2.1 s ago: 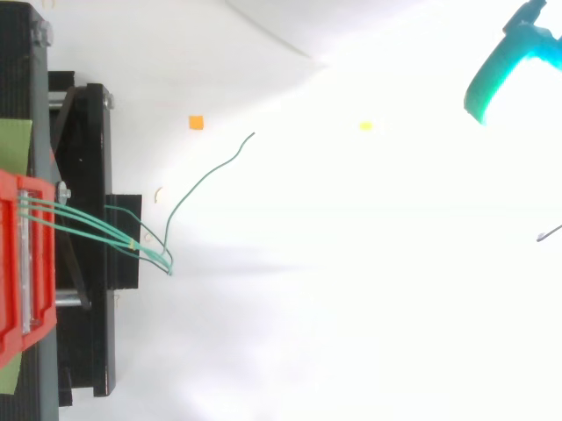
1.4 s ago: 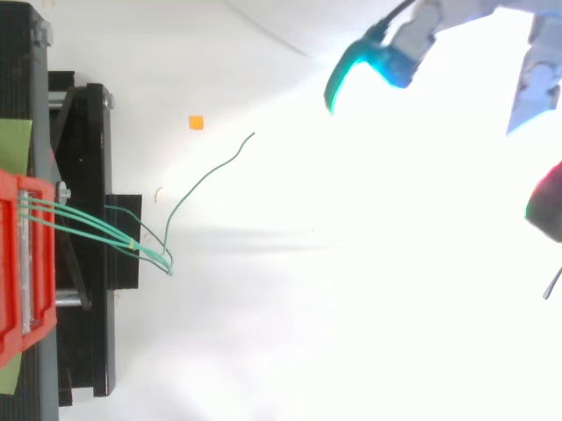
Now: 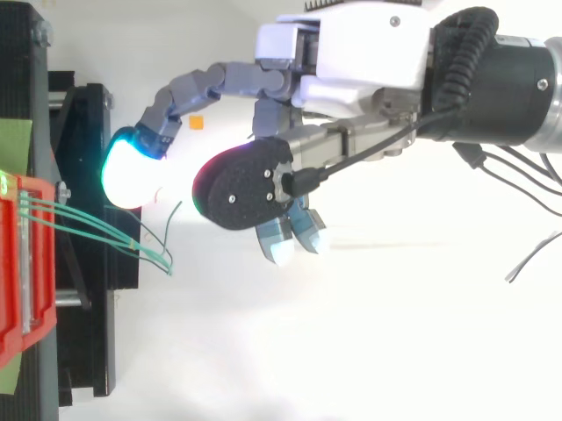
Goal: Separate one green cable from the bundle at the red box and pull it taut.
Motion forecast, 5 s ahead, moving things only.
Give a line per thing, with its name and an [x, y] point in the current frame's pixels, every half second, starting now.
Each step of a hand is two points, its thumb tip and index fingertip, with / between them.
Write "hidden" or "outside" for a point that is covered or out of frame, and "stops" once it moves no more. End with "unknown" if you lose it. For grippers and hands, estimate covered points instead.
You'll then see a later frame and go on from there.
green cable bundle: [132, 230] [128, 242] [129, 263] [137, 284] [145, 305] [154, 306] [157, 305] [155, 296] [153, 287] stops
robot hand: [191, 191]/[126, 205] [173, 269]/[113, 251] [169, 317]/[110, 288] [176, 343]/[114, 319] [183, 368]/[119, 349] [201, 411]/[145, 363] [199, 406]/[154, 363] [194, 388]/[160, 351] [189, 370]/[162, 340] [186, 363]/[153, 346] [177, 335]/[155, 342]

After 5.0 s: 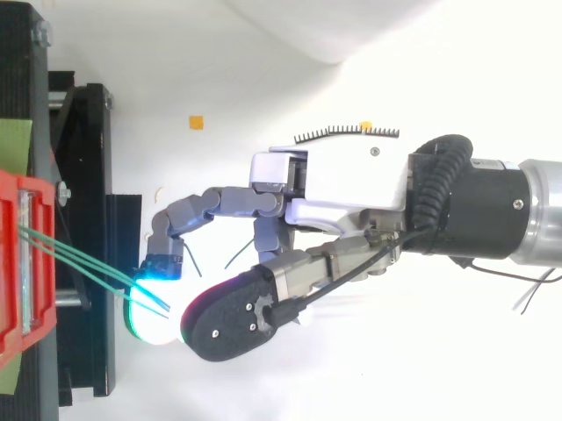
green cable bundle: [153, 289] [162, 287] [163, 281] [164, 261] [166, 261] [156, 256] [158, 255] [158, 257] [160, 263] [162, 273] [163, 278]
robot hand: [177, 335]/[155, 342] [186, 357]/[175, 346] [189, 350]/[182, 337] [193, 328]/[198, 310] [193, 325]/[204, 309] [175, 274]/[196, 306] [174, 299]/[196, 306] [173, 322]/[190, 312] [180, 343]/[189, 322] [184, 359]/[189, 335] [181, 358]/[189, 341]

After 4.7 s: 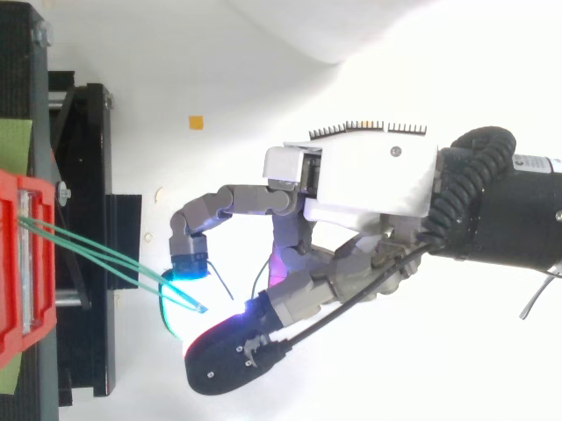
green cable bundle: [162, 277] [164, 279] [166, 280] [169, 284] [170, 285] [172, 278] [172, 275] [172, 273] stops
robot hand: [185, 365]/[189, 341] [177, 353]/[189, 340] [171, 345]/[190, 340] [172, 351]/[189, 344] [176, 363]/[190, 348] [174, 300]/[211, 341] [187, 322]/[217, 336] [198, 356]/[216, 333] [184, 325]/[212, 331] [178, 331]/[203, 331] [168, 293]/[203, 335]

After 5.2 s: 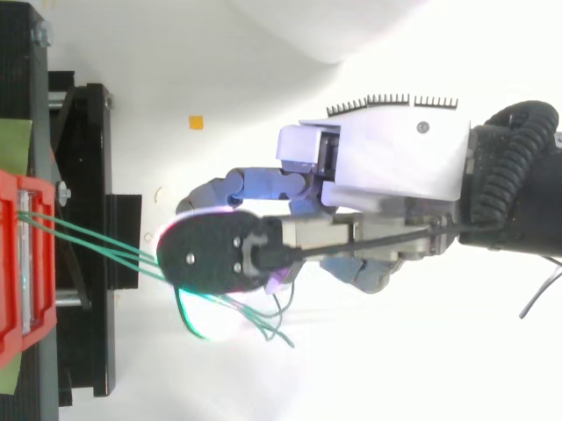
green cable bundle: [172, 271] [174, 270] [172, 261] [173, 259] [175, 259] [176, 259] [176, 258] [174, 251] [175, 256] [179, 262] [179, 255]
robot hand: [160, 256]/[206, 337] [183, 346]/[203, 332] [176, 324]/[208, 320] [179, 321]/[206, 316] [187, 337]/[203, 316] [184, 333]/[201, 315] [179, 325]/[199, 313] [179, 332]/[200, 306] [164, 292]/[197, 305] [170, 310]/[196, 303] [173, 315]/[197, 303]

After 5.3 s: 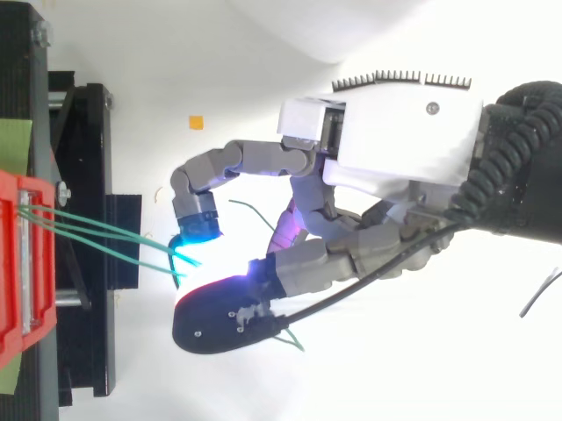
green cable bundle: [178, 251] [185, 250] [182, 250] [185, 239] [189, 229] [188, 228] [186, 229] [187, 226] stops
robot hand: [175, 318]/[198, 303] [178, 297]/[205, 298] [161, 282]/[206, 293] [160, 275]/[200, 281] [160, 268]/[193, 268] [157, 254]/[203, 271] [153, 245]/[202, 273] [178, 284]/[201, 271] [183, 285]/[205, 269] [162, 256]/[204, 267] [179, 282]/[203, 266]

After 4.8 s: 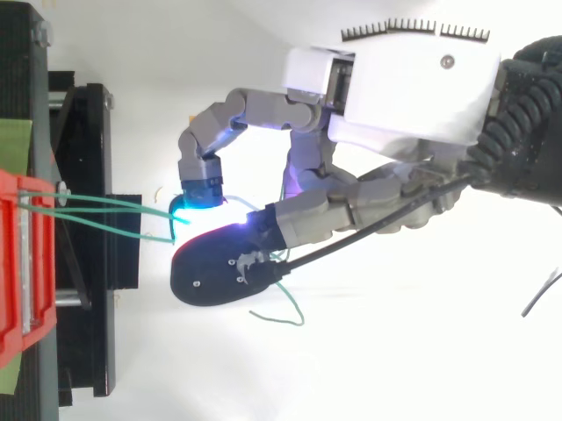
green cable bundle: [185, 225] [184, 219] [184, 222] [185, 225] [189, 225] [188, 225] [185, 224] [187, 226] [186, 231] [161, 242] [130, 254]
robot hand: [171, 273]/[201, 266] [190, 295]/[205, 266] [161, 267]/[210, 267] [170, 271]/[205, 268] [169, 268]/[208, 265] [164, 254]/[211, 264] [152, 231]/[211, 264] [170, 269]/[209, 265] [191, 312]/[216, 263] [191, 296]/[215, 248] [186, 267]/[211, 230]

